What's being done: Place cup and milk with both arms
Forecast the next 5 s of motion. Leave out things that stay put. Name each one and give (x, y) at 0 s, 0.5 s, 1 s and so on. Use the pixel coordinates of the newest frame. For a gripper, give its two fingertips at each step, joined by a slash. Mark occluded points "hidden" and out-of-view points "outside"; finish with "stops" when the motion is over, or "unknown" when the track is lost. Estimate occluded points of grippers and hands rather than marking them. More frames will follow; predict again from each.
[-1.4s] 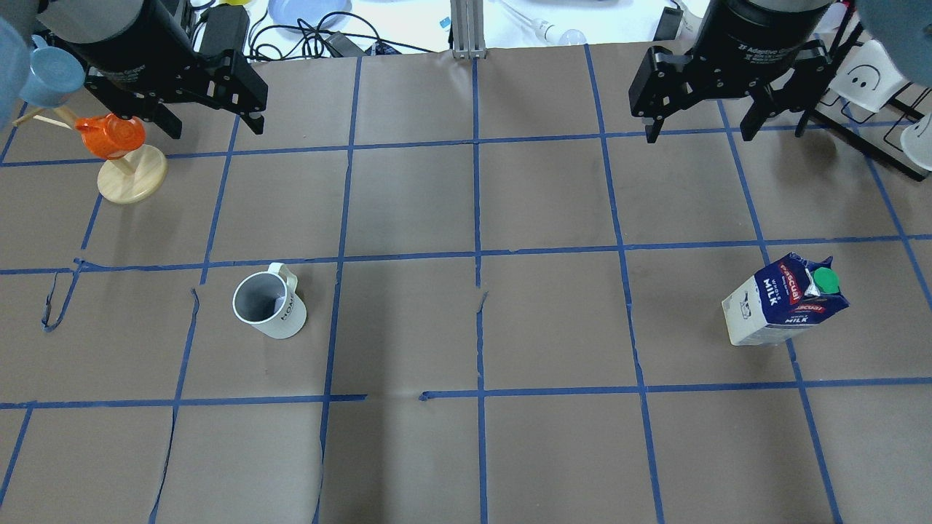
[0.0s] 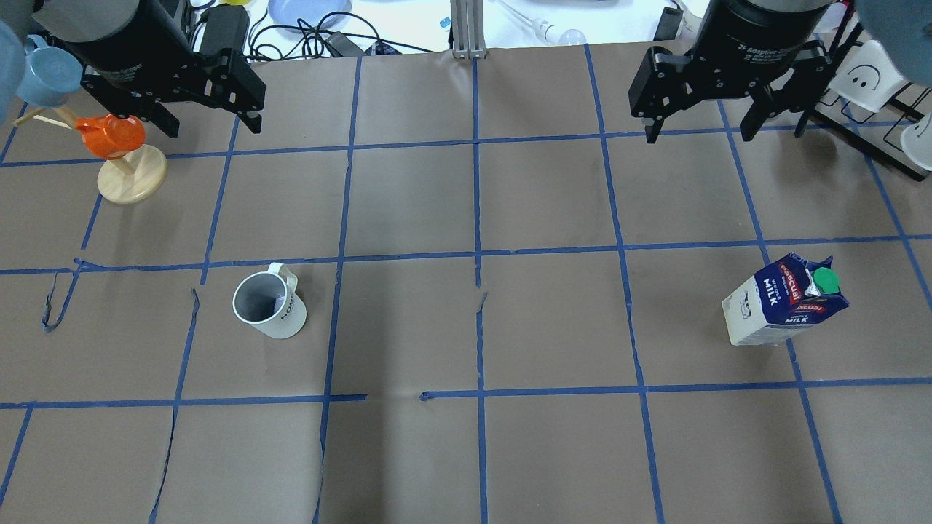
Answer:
white mug: (271, 301) (271, 301) (271, 301) (271, 301) (271, 301) (271, 301) (271, 301) (271, 301) (271, 301) (323, 291) (379, 281)
robot's left gripper: (179, 131)/(255, 126) (179, 131)/(255, 126) (179, 132)/(255, 126) (179, 132)/(255, 127) (164, 160)/(237, 157) (168, 238)/(232, 234) (183, 281)/(241, 276) (201, 300)/(254, 295) (232, 306)/(254, 304) (260, 295)/(263, 295) (327, 279)/(330, 278)
robot's right gripper: (653, 135)/(740, 133) (654, 135)/(741, 133) (654, 136)/(741, 135) (654, 138)/(741, 136) (653, 137)/(740, 136) (653, 137)/(740, 135) (655, 135)/(741, 134) (657, 136)/(744, 134) (686, 137)/(771, 133) (695, 135)/(780, 131) (693, 130)/(778, 126)

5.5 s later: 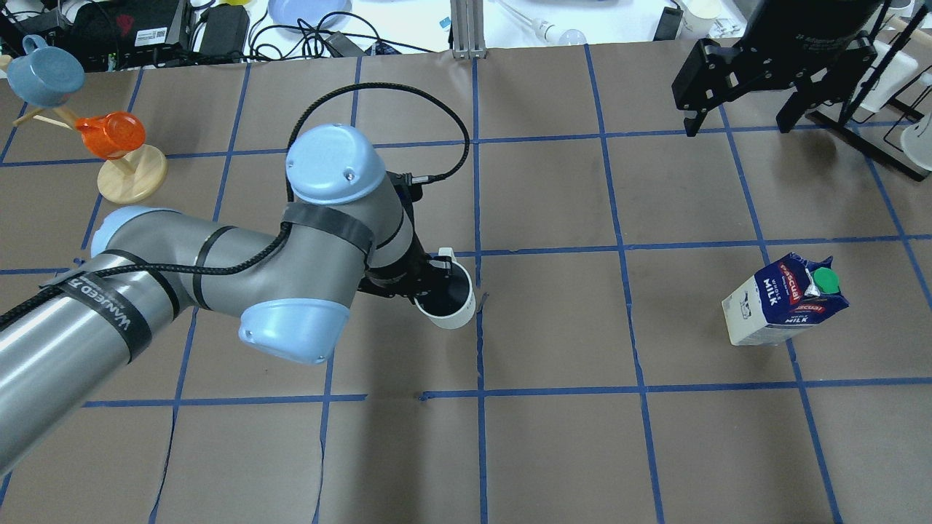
white mug: (446, 291) (463, 316) (470, 329) stops
blue and white milk carton: (782, 301) (782, 301) (782, 301) (782, 301) (782, 301) (782, 301) (782, 301) (782, 301) (789, 291) (749, 282) (682, 289)
robot's left gripper: (418, 298)/(421, 297) (444, 329)/(447, 329) (443, 336)/(451, 334) (415, 294)/(460, 286) (279, 222)/(339, 222) (163, 156)/(231, 155) (173, 134)/(244, 130) (172, 142)/(244, 139) (173, 144)/(245, 140) stops
robot's right gripper: (692, 128)/(777, 125) (691, 130)/(777, 126) (694, 134)/(778, 131) (734, 152)/(815, 146) (785, 204)/(860, 204) (784, 258)/(853, 261) (767, 288)/(829, 291) (781, 292)/(820, 292) (796, 281)/(828, 281) (762, 266)/(793, 265) (666, 271)/(697, 269)

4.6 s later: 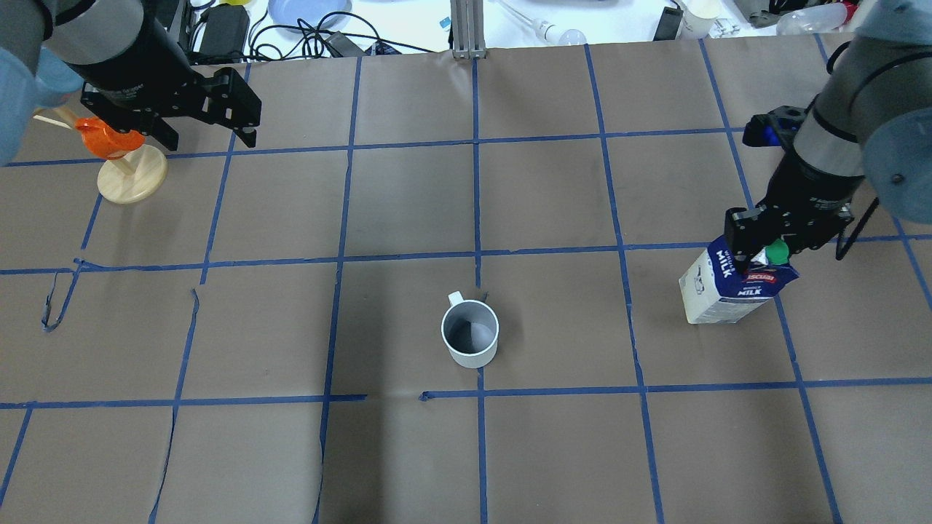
blue and white milk carton: (734, 281) (666, 291) (599, 301) (539, 310) stops
robot's right gripper: (741, 266)/(772, 264) (646, 275)/(677, 273) (569, 290)/(600, 289) (529, 304)/(559, 303) (523, 310)/(557, 308) (510, 296)/(572, 294) (525, 213)/(599, 210) (582, 148)/(665, 141) (649, 133)/(735, 129) (652, 141)/(738, 137) (661, 140)/(748, 134)

